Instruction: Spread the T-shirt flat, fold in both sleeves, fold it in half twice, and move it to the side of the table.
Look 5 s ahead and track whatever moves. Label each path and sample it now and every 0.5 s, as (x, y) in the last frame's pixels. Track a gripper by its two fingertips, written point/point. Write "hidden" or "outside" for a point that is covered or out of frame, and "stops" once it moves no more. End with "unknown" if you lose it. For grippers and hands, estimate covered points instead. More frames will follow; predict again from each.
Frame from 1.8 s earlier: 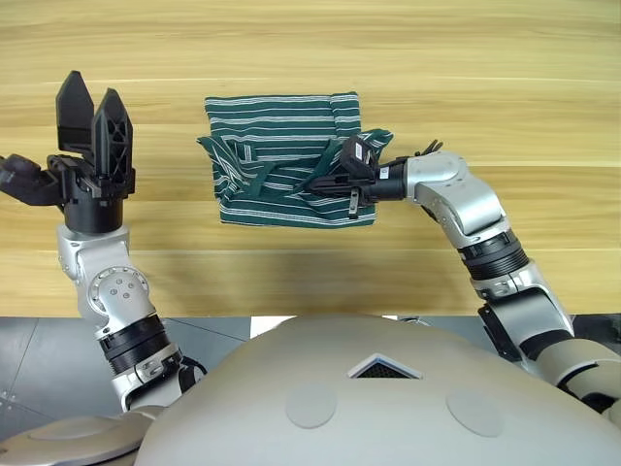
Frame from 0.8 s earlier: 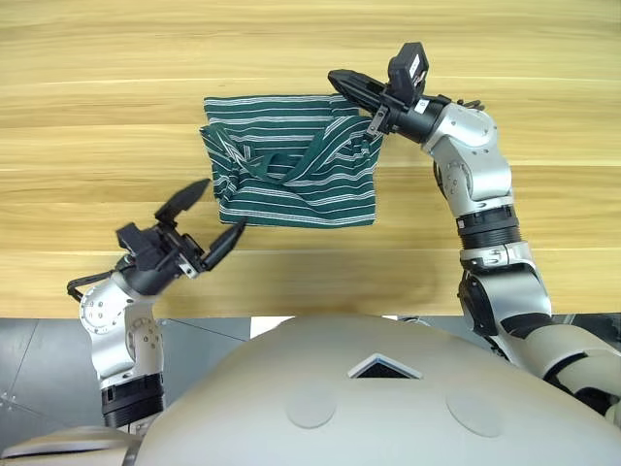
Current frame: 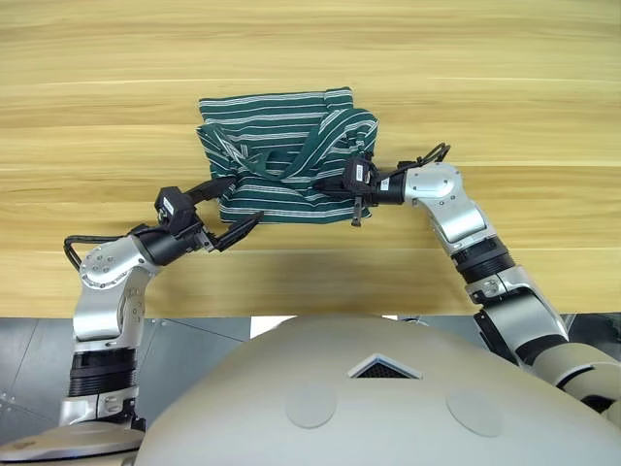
green striped T-shirt: (288, 157) (287, 173) (286, 189) (287, 191) (287, 181) (298, 160) (318, 135) (337, 145) (352, 159) (350, 159) (328, 162)
left gripper: (238, 179)/(264, 212) (261, 170)/(283, 200) (284, 161)/(302, 187) (252, 127)/(278, 154) (216, 74)/(252, 112) (159, 41)/(206, 72) (90, 35)/(146, 42) (82, 35)/(140, 37) (89, 39)/(146, 40) (90, 46)/(147, 47) (87, 45)/(146, 46)
right gripper: (312, 183)/(312, 186) (313, 203)/(314, 207) (314, 223)/(315, 228) (325, 232)/(326, 237) (330, 197)/(330, 201) (328, 156)/(326, 160) (324, 128)/(320, 131) (334, 139)/(333, 143) (345, 151)/(346, 155) (342, 126)/(340, 129) (316, 123)/(313, 126)

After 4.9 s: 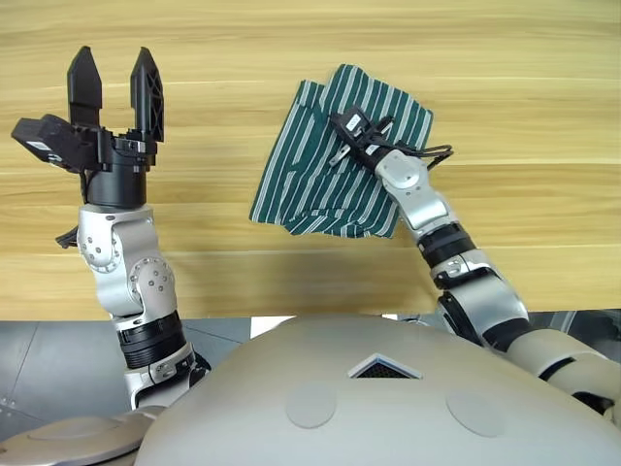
green striped T-shirt: (340, 157) (283, 179) (322, 178) (322, 178) (322, 178) (323, 178) (327, 178) (328, 178) (327, 184) (329, 202) (337, 204)
left gripper: (85, 46)/(145, 47) (94, 42)/(152, 45) (105, 47)/(162, 51) (181, 92)/(220, 141) (221, 179)/(224, 234) (268, 196)/(261, 244) (306, 196)/(297, 239) (305, 215)/(300, 233) (299, 224)/(295, 236) (280, 244)/(279, 255) (282, 230)/(284, 238)
right gripper: (331, 116)/(328, 119) (256, 150)/(254, 154) (289, 159)/(289, 163) (364, 146)/(362, 157) (416, 191)/(414, 217) (383, 203)/(385, 233) (367, 205)/(368, 232) (367, 219)/(368, 230) (370, 225)/(371, 233) (383, 230)/(385, 241) (395, 221)/(398, 229)

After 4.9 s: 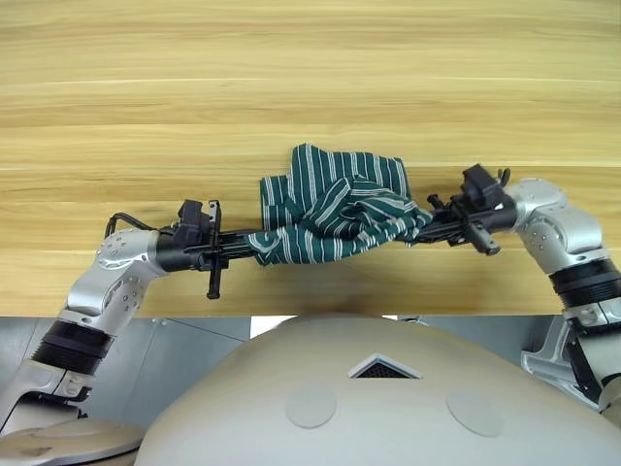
green striped T-shirt: (337, 206) (338, 196) (335, 190) (333, 190) (333, 190) (333, 190) (333, 188) (351, 166) (430, 105) (466, 92) (493, 91)
left gripper: (282, 239)/(283, 248) (282, 194)/(285, 200) (274, 172)/(278, 178) (259, 157)/(272, 176) (114, 61)/(146, 88) (87, 11)/(121, 16) (100, 22)/(133, 29) (93, 26)/(127, 32) (67, 33)/(104, 38) (77, 37)/(111, 41) (96, 42)/(126, 43)
right gripper: (396, 227)/(399, 236) (393, 197)/(393, 203) (399, 163)/(398, 182) (399, 143)/(403, 179) (461, 48)/(448, 96) (335, 121)/(335, 158) (322, 162)/(322, 167) (344, 153)/(344, 157) (441, 91)/(437, 95) (496, 58)/(490, 61) (541, 31)/(533, 33)

